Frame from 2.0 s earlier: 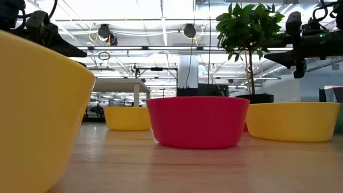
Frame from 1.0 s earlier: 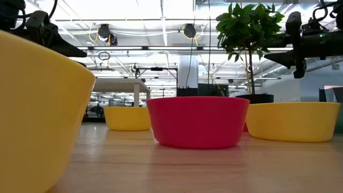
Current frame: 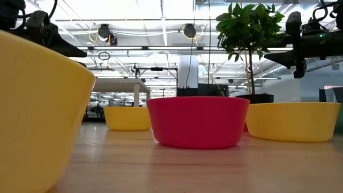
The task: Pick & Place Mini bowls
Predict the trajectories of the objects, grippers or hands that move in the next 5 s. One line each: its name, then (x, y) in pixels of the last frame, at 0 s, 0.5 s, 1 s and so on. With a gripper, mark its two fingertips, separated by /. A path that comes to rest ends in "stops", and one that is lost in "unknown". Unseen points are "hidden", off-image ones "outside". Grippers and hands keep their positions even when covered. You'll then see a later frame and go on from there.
robot's left gripper: (88, 66)/(88, 55) (88, 66)/(88, 55) (88, 66)/(88, 55) (88, 66)/(88, 55) (89, 66)/(88, 56) (90, 59)/(89, 46) (91, 38)/(88, 26) (94, 27)/(90, 11) (69, 57)/(68, 41) (30, 113)/(39, 112) (28, 128)/(37, 129)
robot's right gripper: (264, 51)/(267, 60) (264, 52)/(267, 60) (264, 52)/(267, 60) (264, 51)/(267, 60) (264, 52)/(267, 60) (264, 51)/(267, 60) (264, 52)/(267, 60) (264, 52)/(267, 61) (263, 60)/(266, 68) stops

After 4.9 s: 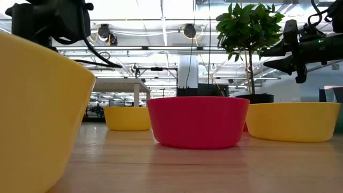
yellow mini bowl: hidden hidden hidden hidden (123, 59) (97, 69) (85, 73) (84, 79) stops
robot's left gripper: (25, 128)/(36, 129) (37, 127)/(37, 127) (105, 69)/(105, 69) (149, 28)/(149, 28) (134, 61)/(134, 61) (98, 74)/(98, 74) (87, 76)/(88, 76) (87, 86)/(87, 86) (86, 83)/(87, 84) (83, 79)/(85, 80) (83, 67)/(85, 68)

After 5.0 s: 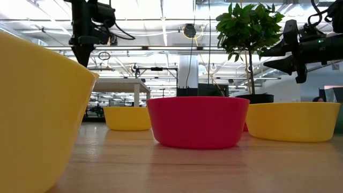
yellow mini bowl: (129, 118) (129, 118) (129, 118) (129, 118) (131, 115) (143, 97) (150, 69) (116, 40) (85, 59) (83, 71) (83, 77)
robot's left gripper: (83, 67)/(85, 68) (102, 47)/(106, 44) (140, 18)/(140, 7) (146, 60)/(142, 53) (131, 114)/(127, 115) (133, 115)/(133, 116) (158, 52)/(158, 52) (120, 36)/(120, 36) (88, 57)/(89, 57) (88, 70)/(88, 70) (86, 69)/(90, 69)

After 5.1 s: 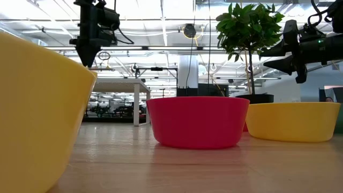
teal mini bowl: hidden hidden hidden hidden hidden hidden (186, 81) (145, 41) (103, 52) (94, 68) (93, 69)
robot's left gripper: (86, 67)/(90, 67) (117, 48)/(121, 46) (173, 17)/(174, 13) (195, 73)/(197, 70) (193, 106)/(197, 108) (195, 110)/(195, 110) (201, 70)/(201, 70) (153, 33)/(153, 33) (109, 50)/(109, 50) (102, 67)/(102, 67) (98, 66)/(100, 67)

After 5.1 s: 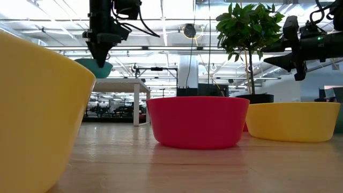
red mini bowl: hidden hidden hidden hidden hidden (81, 68) (119, 51) (144, 53) (131, 71) (130, 75) (129, 78)
robot's left gripper: (98, 65)/(101, 67) (116, 45)/(119, 44) (80, 22)/(79, 14) (10, 73)/outside (0, 124)/(3, 122) (32, 113)/(33, 113) (129, 59)/(129, 59) (136, 55)/(136, 55) (123, 75)/(124, 74) (120, 77)/(122, 77) (128, 59)/(134, 56)
robot's right gripper: (263, 56)/(267, 64) (263, 56)/(266, 64) (263, 57)/(266, 65) (262, 57)/(264, 65) (261, 56)/(263, 64) (261, 56)/(263, 64) (261, 58)/(263, 66) (260, 57)/(262, 66) (259, 56)/(261, 64) (257, 56)/(259, 64) (254, 48)/(256, 56)

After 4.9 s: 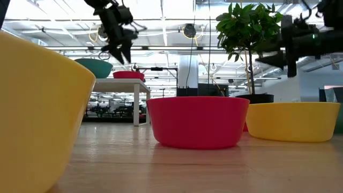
red mini bowl: (247, 120) (247, 120) (247, 120) (247, 120) (247, 120) (247, 120) (247, 120) hidden (175, 103) hidden hidden
robot's left gripper: (125, 64)/(131, 62) (144, 45)/(149, 39) (159, 29)/(161, 22) (160, 24)/(164, 15) (161, 14)/(166, 1) (161, 10)/outside (162, 10)/outside (156, 15)/(160, 3) (151, 9)/outside (144, 6)/outside (134, 18)/(136, 8)
robot's right gripper: (255, 52)/(258, 60) (244, 59)/(245, 64) (247, 61)/(246, 68) (261, 68)/(254, 74) (270, 92)/(261, 93) (256, 113)/(246, 108) (258, 128)/(255, 127) (220, 114)/(220, 114) (171, 114)/(171, 114) (168, 109)/(169, 109) (198, 63)/(197, 66)

